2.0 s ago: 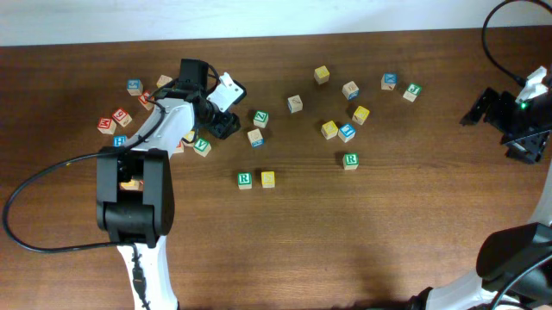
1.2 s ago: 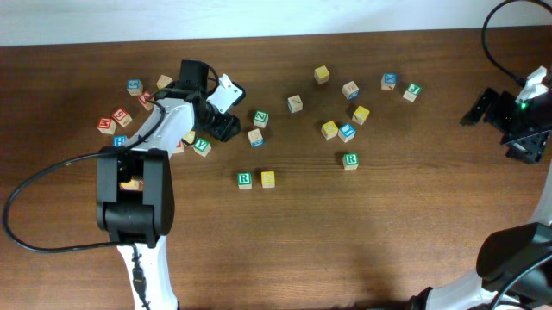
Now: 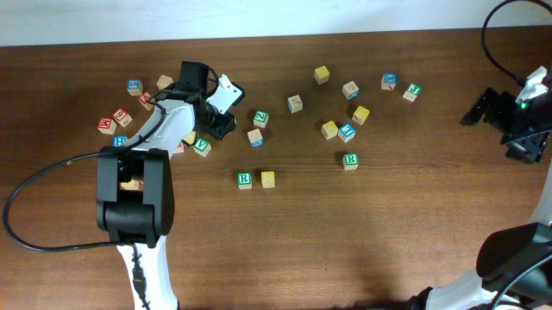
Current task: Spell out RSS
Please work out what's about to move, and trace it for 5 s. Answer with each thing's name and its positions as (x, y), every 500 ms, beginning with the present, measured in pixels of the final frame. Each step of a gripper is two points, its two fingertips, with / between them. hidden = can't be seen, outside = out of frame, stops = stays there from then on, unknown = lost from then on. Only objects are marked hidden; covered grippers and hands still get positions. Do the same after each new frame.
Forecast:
yellow S block: (229, 123) (229, 123) (229, 123) (249, 145) (284, 174) hidden hidden hidden hidden hidden hidden
robot's left gripper: (222, 119)/(230, 125) (223, 121)/(229, 125) (223, 121)/(228, 123) (239, 139)/(247, 139) (288, 179)/(295, 180) (290, 175)/(297, 175) (290, 178)/(296, 178) (285, 176)/(291, 175) (282, 178)/(293, 177) stops

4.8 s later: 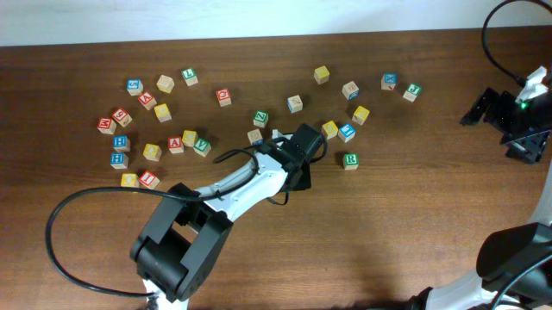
robot's left gripper: (283, 180)/(297, 179) (282, 177)/(296, 176) (254, 145)/(276, 142) (124, 179)/(166, 152) (129, 189)/(172, 163) (151, 196)/(179, 183) (179, 182)/(180, 181) (202, 184)/(202, 184) (219, 181)/(219, 181) (228, 183)/(228, 183) (234, 184)/(234, 184)
robot's right gripper: (461, 122)/(500, 149) (461, 122)/(500, 149) (461, 122)/(500, 149) (461, 122)/(500, 149) (461, 122)/(500, 149) (456, 116)/(492, 145) (373, 148)/(379, 150) (322, 155)/(322, 155) (310, 169)/(310, 169) (301, 178)/(301, 178) (292, 182)/(292, 182)

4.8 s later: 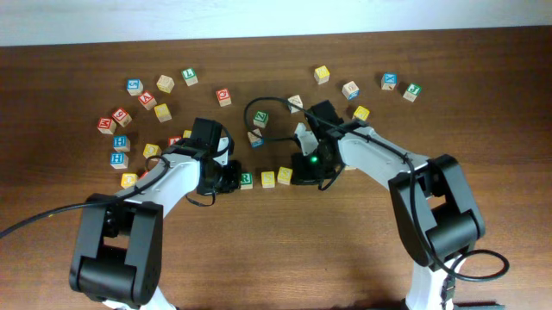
robot's left gripper: (234, 184)/(234, 184) (234, 184)/(234, 184) (234, 182)/(234, 182) (240, 184)/(240, 184) (240, 184)/(240, 184) (245, 183)/(245, 183) stops
robot's right gripper: (293, 182)/(293, 182) (295, 179)/(295, 179) (294, 167)/(294, 167) (292, 167)/(292, 167) (288, 167)/(288, 167) (281, 166)/(281, 166) (306, 158)/(306, 158) (294, 180)/(294, 180) (290, 176)/(290, 176) (292, 176)/(292, 176) (293, 188)/(293, 188)

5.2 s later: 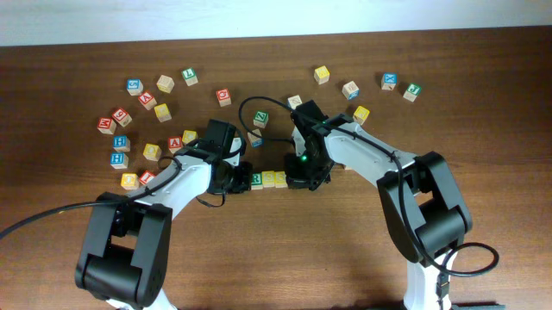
green R block: (350, 161) (350, 161) (353, 161) (369, 163) (371, 163) (371, 163) (371, 163) (371, 163) (371, 163) hidden hidden
robot's left gripper: (245, 184)/(245, 184) (244, 184)/(244, 184) (227, 177)/(227, 177) (258, 153)/(258, 153) (265, 159)/(265, 159) (265, 162)/(265, 162) (265, 164)/(265, 164) (265, 165)/(265, 165) (229, 164)/(229, 164) (233, 179)/(233, 179) (243, 180)/(243, 180)
robot's right gripper: (291, 186)/(291, 186) (292, 189)/(292, 189) (309, 178)/(309, 178) (353, 165)/(353, 165) (348, 166)/(348, 166) (340, 167)/(340, 167) (339, 166)/(339, 167) (339, 166)/(339, 167) (323, 171)/(323, 171) (299, 176)/(299, 176) (291, 181)/(291, 181)

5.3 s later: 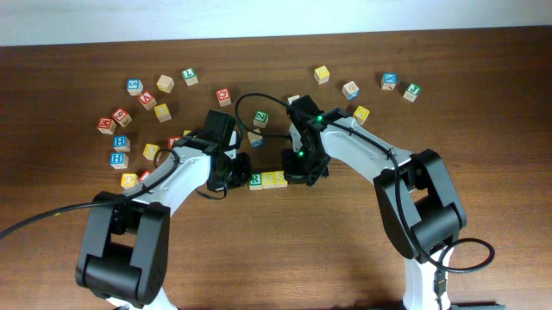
robot's left gripper: (244, 180)/(244, 180) (245, 178)/(245, 178) (244, 179)/(244, 179) (238, 180)/(239, 180) (208, 174)/(214, 172) (188, 179)/(227, 166) (158, 185)/(193, 162) stops
robot's right gripper: (289, 182)/(289, 182) (289, 182)/(289, 182) (290, 181)/(290, 181) (291, 182)/(291, 182) (309, 171)/(309, 171) (328, 180)/(374, 175) (348, 216)/(396, 210) (341, 212)/(389, 207) (336, 198)/(383, 194) (372, 193)/(416, 198) (388, 199)/(431, 202)

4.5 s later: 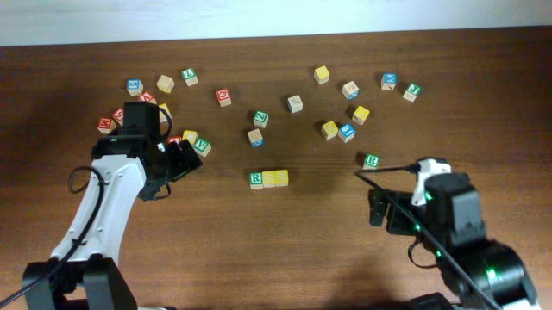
robot's left gripper: (158, 185)/(193, 162) (158, 185)/(193, 162) (158, 185)/(193, 162) (158, 185)/(193, 162) (158, 185)/(193, 162) (158, 185)/(193, 162) (158, 185)/(193, 162) (158, 185)/(193, 162) (155, 191)/(191, 169) (143, 184)/(184, 165) (128, 189)/(179, 184)
robot's right gripper: (372, 193)/(416, 198) (388, 199)/(431, 202) (386, 189)/(428, 189) (386, 186)/(427, 185) stops

